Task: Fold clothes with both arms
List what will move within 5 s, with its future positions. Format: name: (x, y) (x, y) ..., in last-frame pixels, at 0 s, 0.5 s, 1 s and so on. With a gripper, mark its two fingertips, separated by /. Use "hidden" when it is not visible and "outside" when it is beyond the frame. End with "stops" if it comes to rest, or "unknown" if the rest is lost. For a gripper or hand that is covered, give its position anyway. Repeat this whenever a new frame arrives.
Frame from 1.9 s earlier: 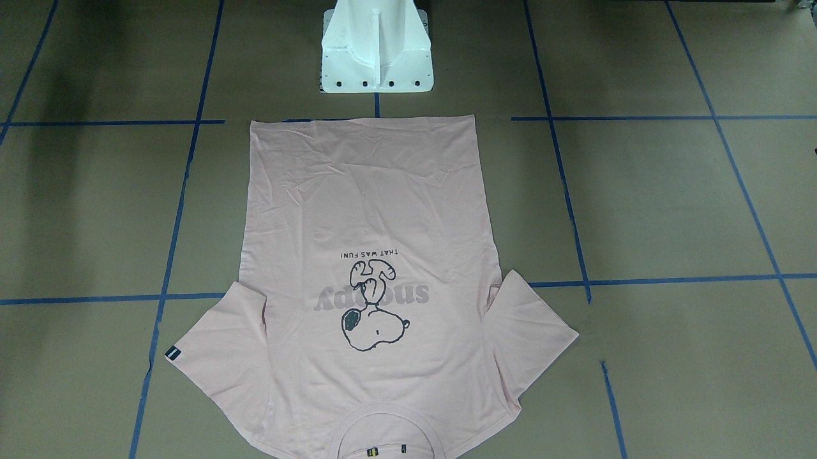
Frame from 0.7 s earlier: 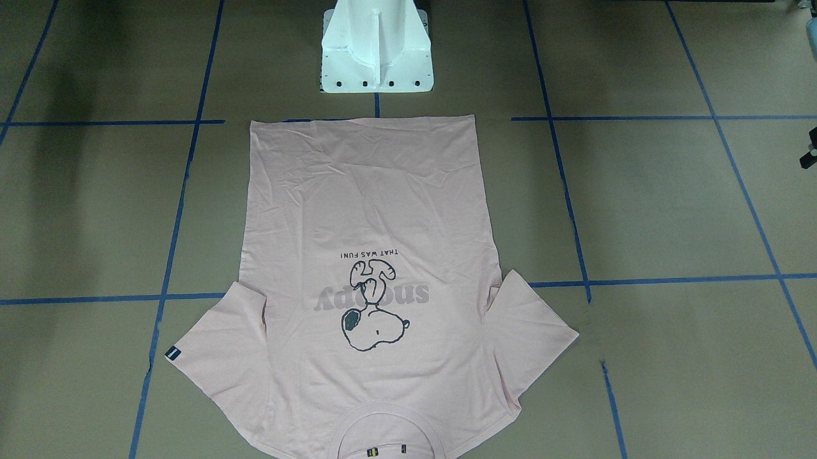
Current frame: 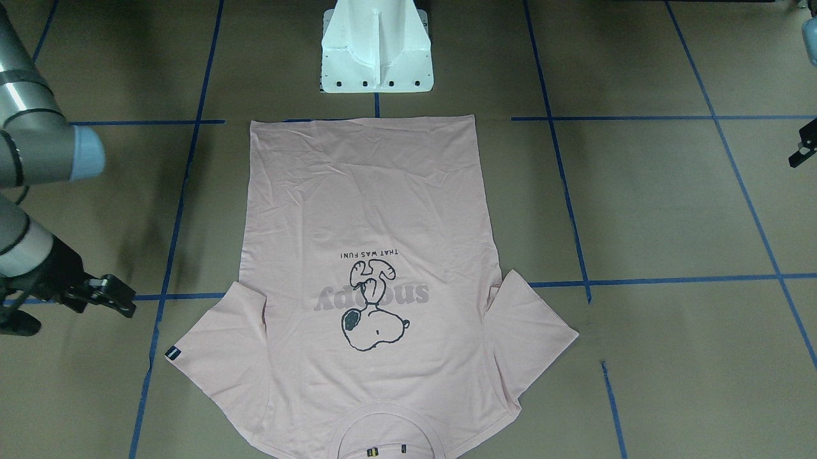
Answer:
robot's left gripper: outside/(791, 166) outside/(791, 167) outside/(791, 167) outside/(791, 166) outside/(792, 167) outside/(792, 167) outside/(791, 167) outside/(768, 200) (717, 273)/(669, 259) (616, 315)/(572, 307) (597, 331)/(562, 324)
robot's right gripper: (130, 314)/(85, 311) (177, 354)/(135, 345) (180, 367)/(142, 356) (184, 362)/(156, 354) (178, 359)/(174, 358) (221, 356)/(219, 355) (279, 352)/(278, 352) (282, 371)/(262, 366) (272, 389)/(223, 373) (257, 360)/(209, 348) (240, 347)/(193, 341)

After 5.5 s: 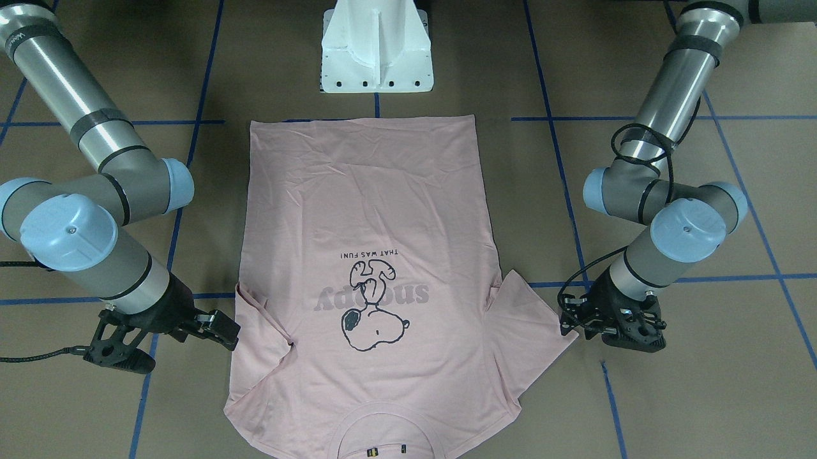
robot's left gripper: (586, 335)/(560, 331) (573, 339)/(560, 337) (524, 343)/(523, 343) (471, 345)/(471, 345) (463, 354)/(452, 354) (470, 301)/(434, 298) (490, 231)/(457, 222) (519, 200)/(488, 190) (525, 193)/(492, 183) stops
robot's right gripper: (234, 346)/(188, 339) (229, 345)/(183, 338) (226, 344)/(180, 337) (217, 336)/(173, 329) (215, 335)/(171, 328) (225, 293)/(184, 286) (281, 207)/(248, 199) (290, 152)/(263, 141) (277, 135)/(252, 123) (268, 131)/(245, 119) (260, 127)/(257, 125)

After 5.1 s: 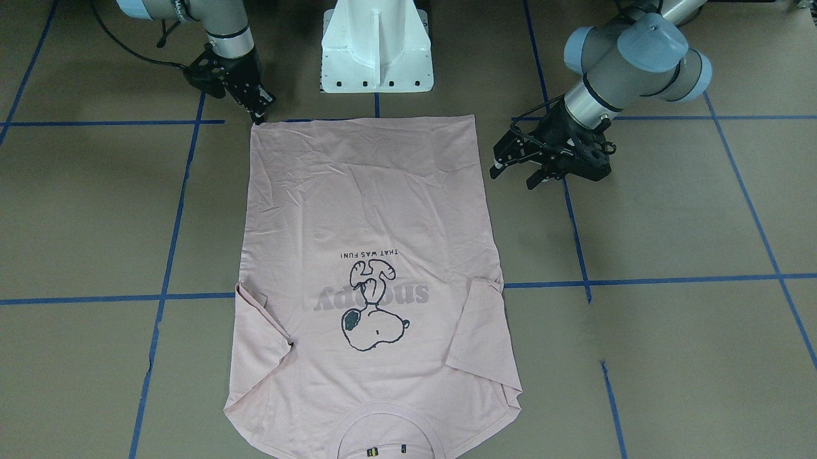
pink Snoopy T-shirt: (370, 297) (370, 297) (370, 297) (370, 297) (370, 297) (370, 297) (370, 297) (368, 284) (365, 264) (365, 277) (365, 289)
robot's left gripper: (525, 187)/(492, 177) (501, 157)/(466, 153) (484, 123)/(453, 125) (480, 106)/(453, 111) (481, 114)/(456, 118) (481, 117)/(458, 121) (470, 120)/(469, 120) (468, 107)/(467, 107) (475, 83)/(475, 83) (465, 109)/(464, 109) (488, 210)/(487, 210)
robot's right gripper: (260, 125)/(259, 125) (262, 122)/(261, 122) (261, 121)/(260, 121) (261, 121)/(260, 121) (260, 122)/(259, 121) (259, 122)/(259, 122) (258, 122)/(258, 122) (254, 113)/(254, 113) (253, 81)/(253, 81) (238, 110)/(237, 109) (228, 228)/(227, 228)

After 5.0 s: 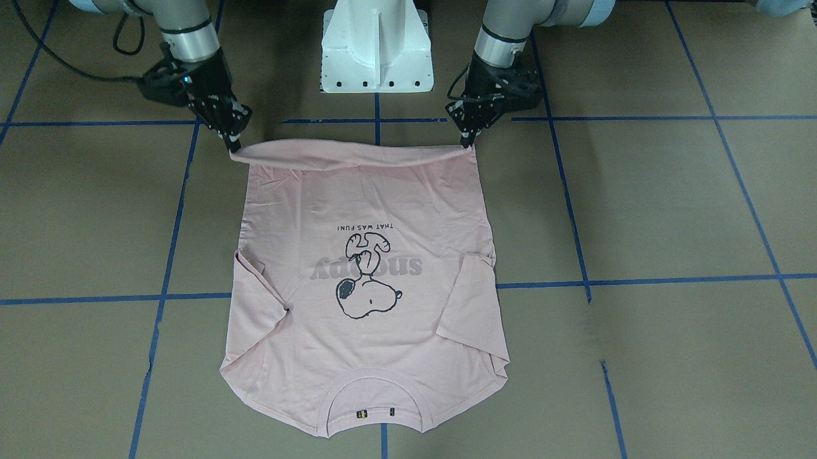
pink Snoopy T-shirt: (365, 288) (365, 302) (365, 316) (365, 324) (366, 326) (366, 326) (366, 326) (366, 326) (366, 326) (366, 326) (361, 317)
robot's left gripper: (483, 200)/(483, 200) (505, 281)/(504, 281) (508, 327)/(507, 327) (511, 343)/(510, 343) (512, 347)/(511, 347) (518, 352)/(506, 355) (537, 314)/(500, 315) (536, 301)/(497, 299) stops
robot's right gripper: (231, 218)/(230, 217) (207, 305)/(206, 305) (213, 344)/(212, 344) (213, 363)/(212, 363) (213, 374)/(212, 373) (231, 382)/(210, 372) (229, 309)/(186, 294) (250, 244)/(218, 227) (253, 245)/(227, 230) (245, 244)/(230, 236) (239, 237)/(237, 236)

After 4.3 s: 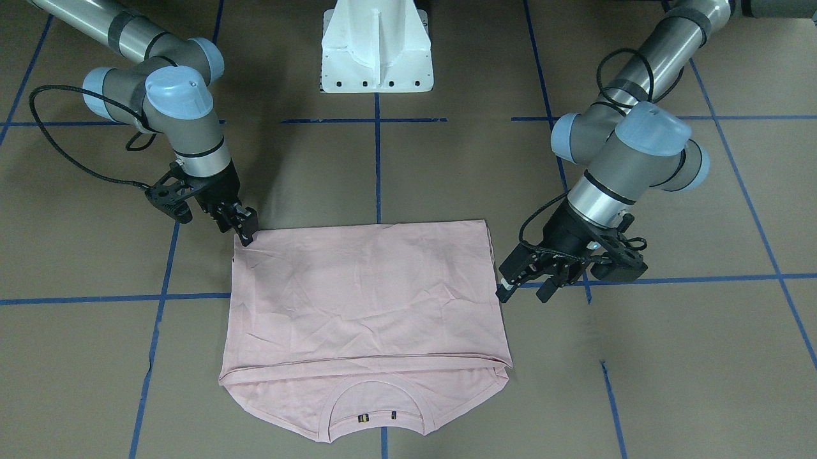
pink Snoopy T-shirt: (366, 326) (366, 326) (354, 303) (342, 276) (334, 243) (326, 210) (320, 185) stops
robot's left gripper: (537, 300)/(500, 300) (538, 300)/(500, 300) (534, 299)/(496, 299) (526, 291)/(489, 290) (506, 253)/(471, 247) (489, 200)/(455, 197) (469, 164)/(433, 169) (464, 160)/(431, 169) (458, 170)/(430, 179) (458, 179)/(436, 187) (459, 185)/(444, 190)
robot's right gripper: (248, 245)/(228, 233) (243, 243)/(232, 236) (235, 216)/(235, 216) (251, 149)/(251, 149) (279, 69)/(279, 69) (287, 55)/(275, 50) (250, 114)/(222, 96) (197, 164)/(166, 145) (191, 174)/(160, 154) stops

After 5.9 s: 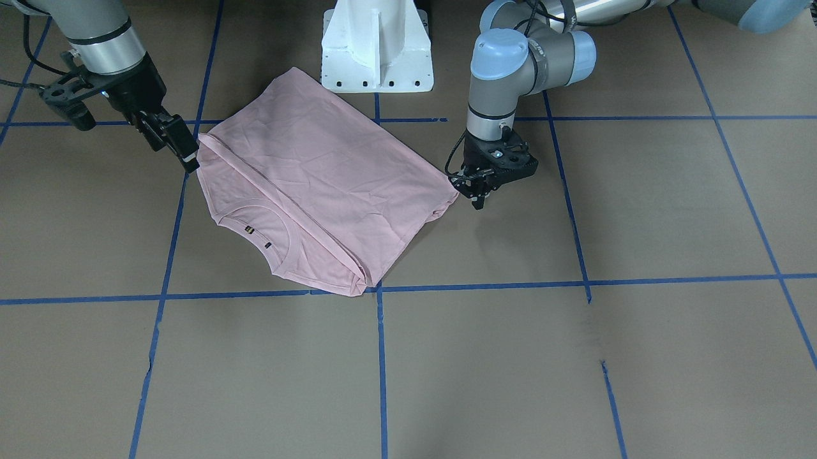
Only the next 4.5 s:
pink Snoopy T-shirt: (320, 185) (320, 185) (320, 185) (320, 185) (320, 185) (346, 210) (376, 239) (394, 256) (406, 267) (412, 273)
robot's left gripper: (476, 208)/(475, 208) (470, 196)/(454, 200) (466, 189)/(448, 194) (464, 187)/(450, 191) (455, 188)/(455, 188) (476, 204)/(476, 204) (495, 292)/(494, 292) (530, 359)/(528, 360) (560, 285)/(532, 287) (563, 265)/(535, 268)
robot's right gripper: (194, 170)/(162, 151) (194, 170)/(163, 151) (194, 171)/(163, 152) (194, 171)/(163, 152) (195, 171)/(164, 152) (197, 170)/(166, 150) (202, 167)/(170, 150) (224, 172)/(191, 157) (314, 175)/(277, 164) (364, 162)/(324, 156)

